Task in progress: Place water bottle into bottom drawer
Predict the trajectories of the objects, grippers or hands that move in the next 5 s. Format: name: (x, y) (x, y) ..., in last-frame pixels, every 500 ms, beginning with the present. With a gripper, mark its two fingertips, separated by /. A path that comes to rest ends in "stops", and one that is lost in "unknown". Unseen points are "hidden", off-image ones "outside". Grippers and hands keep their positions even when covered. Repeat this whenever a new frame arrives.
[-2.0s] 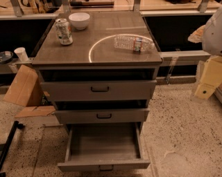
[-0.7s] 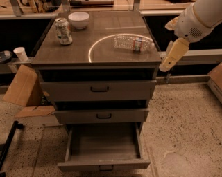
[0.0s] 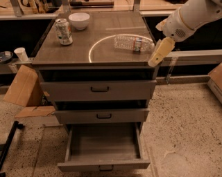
clear plastic water bottle: (134, 44) (134, 44) (134, 44) (134, 44) (134, 44) (134, 43) (133, 41) (133, 35) (132, 38) (130, 43) (128, 48)
robot gripper with yellow fingers: (151, 64)/(157, 27) (146, 59)/(154, 24) (142, 53)/(151, 28) (138, 51)/(146, 35) (133, 51)/(142, 35) (132, 50)/(141, 35) (133, 48)/(139, 37) (134, 43)/(140, 30) (133, 46)/(140, 32) (131, 52)/(137, 38) (130, 56)/(135, 41)

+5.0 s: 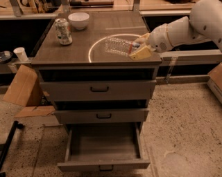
clear plastic water bottle: (128, 48) (126, 65) (122, 86) (120, 93) (120, 104) (120, 117) (121, 130) (123, 137) (124, 143) (121, 143) (118, 142)
robot gripper with yellow fingers: (130, 56)/(135, 41) (129, 73)/(132, 57) (125, 94)/(128, 80) (123, 101)/(126, 86) (123, 111)/(126, 97) (123, 124)/(127, 111) (124, 138)/(128, 125) (125, 144)/(129, 133) (125, 149)/(129, 140) (122, 150)/(127, 141) (118, 148)/(123, 139)

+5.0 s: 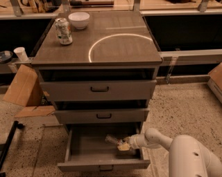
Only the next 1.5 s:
clear plastic water bottle: (118, 142) (114, 142) (113, 145) (112, 149)
robot gripper with yellow fingers: (118, 148)/(123, 139) (115, 147)/(120, 139) (113, 150)/(119, 137) (112, 152)/(120, 136)

